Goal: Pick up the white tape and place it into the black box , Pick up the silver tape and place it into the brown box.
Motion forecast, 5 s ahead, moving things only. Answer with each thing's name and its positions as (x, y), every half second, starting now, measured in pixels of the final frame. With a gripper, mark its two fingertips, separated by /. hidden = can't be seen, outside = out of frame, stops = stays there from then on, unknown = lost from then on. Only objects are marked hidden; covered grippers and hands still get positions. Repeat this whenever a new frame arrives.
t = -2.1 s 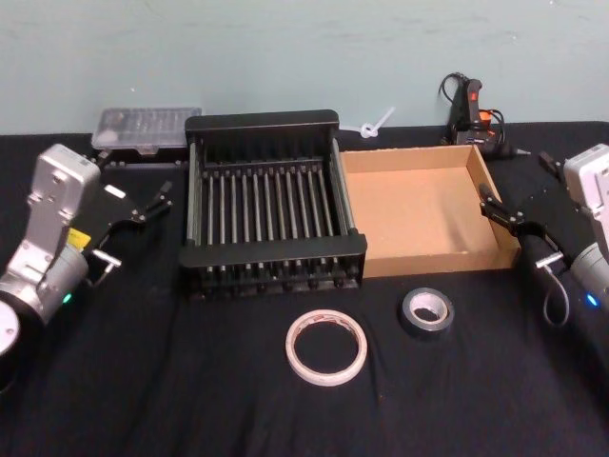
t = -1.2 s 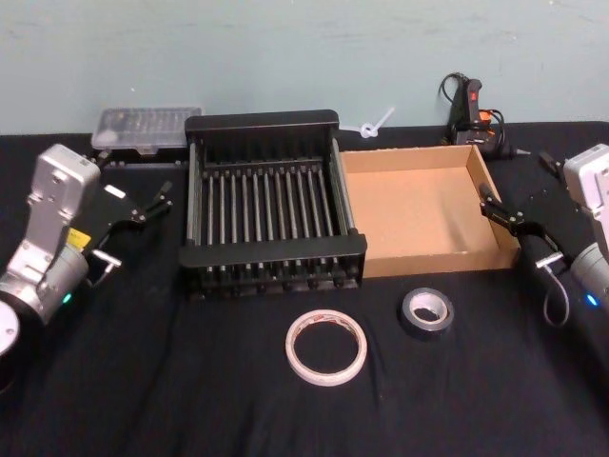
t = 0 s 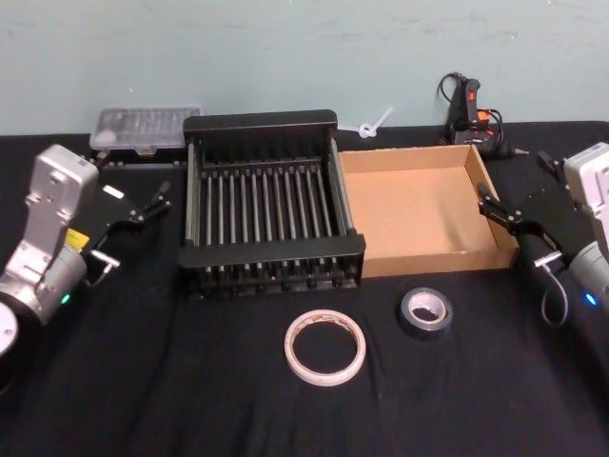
robot's right gripper: (467, 182)/(522, 155) (456, 188)/(512, 161) (443, 215)/(498, 189) (436, 254)/(490, 229) (427, 286)/(479, 263) (423, 301)/(473, 280) (420, 303)/(469, 283) (417, 299)/(466, 280) (414, 302)/(462, 281) (413, 303)/(462, 282) (421, 299)/(453, 285)

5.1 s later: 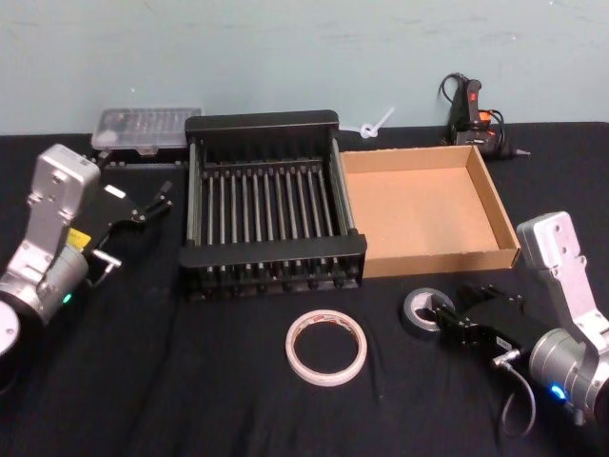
silver tape roll: (428, 313) (437, 312) (437, 293) (438, 264) (442, 198) (439, 158) (428, 167) (423, 185) (426, 200) stops
robot's right gripper: (424, 297)/(451, 286) (435, 294)/(443, 291) (436, 290)/(443, 287) (438, 247)/(446, 243) (452, 167)/(461, 163) (442, 135)/(450, 132) (427, 153)/(435, 151) (425, 161)/(432, 159) (415, 162)/(439, 155) (405, 165)/(450, 153) (404, 164)/(450, 151)

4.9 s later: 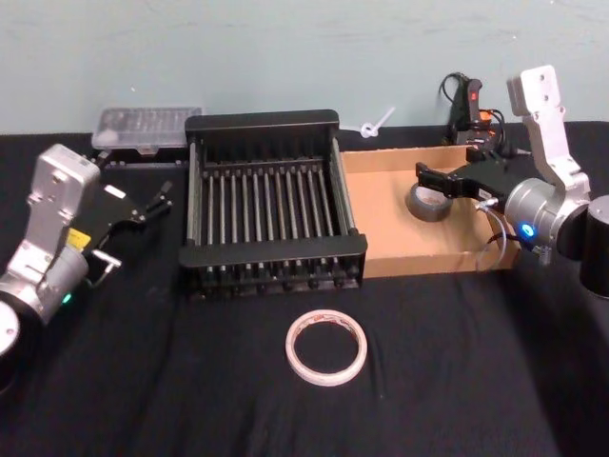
robot's right gripper: (404, 165)/(451, 152) (398, 174)/(444, 154) (368, 227)/(410, 194) (345, 286)/(383, 248) (333, 316)/(370, 278) (318, 323)/(354, 283) (309, 341)/(344, 299) (308, 346)/(343, 305) stops

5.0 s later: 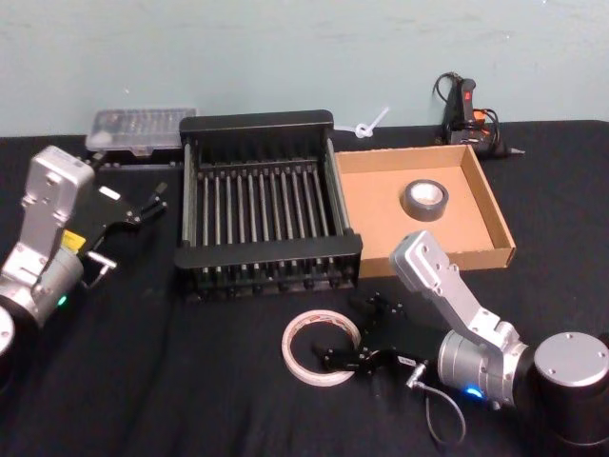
white tape roll: (325, 348) (322, 349) (320, 351) (326, 357) (323, 348) (320, 316) (316, 251) (310, 202) (301, 190) (292, 178) (292, 216)
robot's right gripper: (307, 346)/(343, 305) (312, 339)/(336, 310) (323, 329)/(330, 320) (325, 327)/(329, 323) (320, 316)/(324, 311) (317, 287)/(321, 281) (317, 211)/(322, 206) (312, 159)/(317, 155) (303, 144)/(308, 140) (297, 155)/(302, 152) (293, 156)/(304, 149)

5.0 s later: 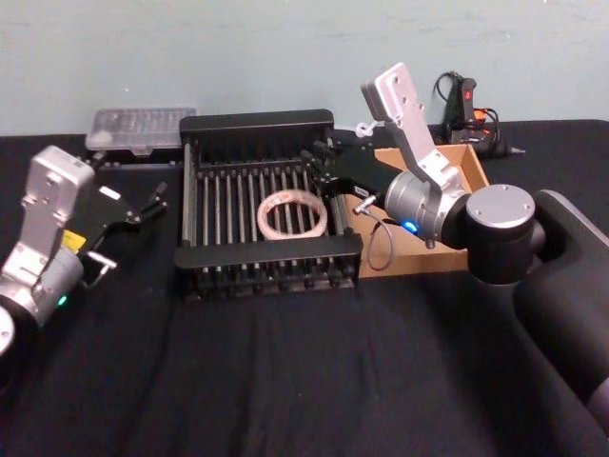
robot's right gripper: (293, 156)/(304, 149) (282, 162)/(312, 142) (276, 166)/(318, 138) (284, 160)/(328, 132) (339, 141)/(387, 116) (401, 150)/(453, 129) (417, 181)/(469, 158) (420, 192)/(471, 170) stops

